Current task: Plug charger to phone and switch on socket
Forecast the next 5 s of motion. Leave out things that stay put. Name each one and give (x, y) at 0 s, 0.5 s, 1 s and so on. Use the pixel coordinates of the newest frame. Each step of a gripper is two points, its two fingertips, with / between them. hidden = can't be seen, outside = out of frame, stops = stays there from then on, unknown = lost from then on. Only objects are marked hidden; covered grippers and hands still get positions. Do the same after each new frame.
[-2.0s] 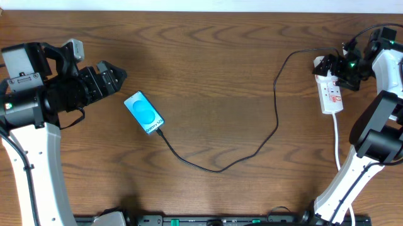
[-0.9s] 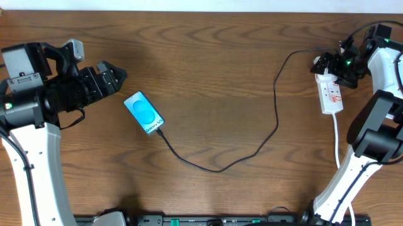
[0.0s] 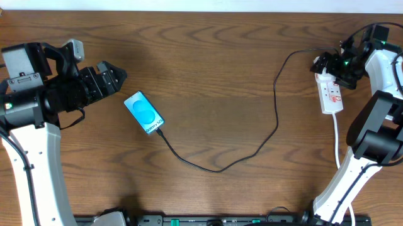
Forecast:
robot's left gripper: (100, 85)/(125, 73) (100, 85)/(125, 73) (100, 85)/(125, 74) (100, 85)/(125, 74) (100, 85)/(125, 74) (95, 116)/(126, 105) (108, 109)/(140, 109) (102, 108)/(137, 112) (100, 120)/(134, 122) (107, 127)/(139, 129) (107, 127)/(139, 129)
robot's right gripper: (312, 70)/(335, 82) (336, 67)/(363, 82) (344, 69)/(382, 84) (346, 70)/(385, 85) stops

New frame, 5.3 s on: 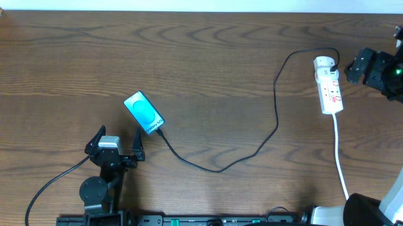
robot's right gripper: (347, 70)/(386, 86) (347, 70)/(386, 86) (347, 70)/(386, 86) (347, 68)/(386, 83) (322, 52)/(364, 55) (300, 101)/(339, 97) (288, 130)/(322, 127) (289, 130)/(325, 126) (292, 129)/(328, 127) stops

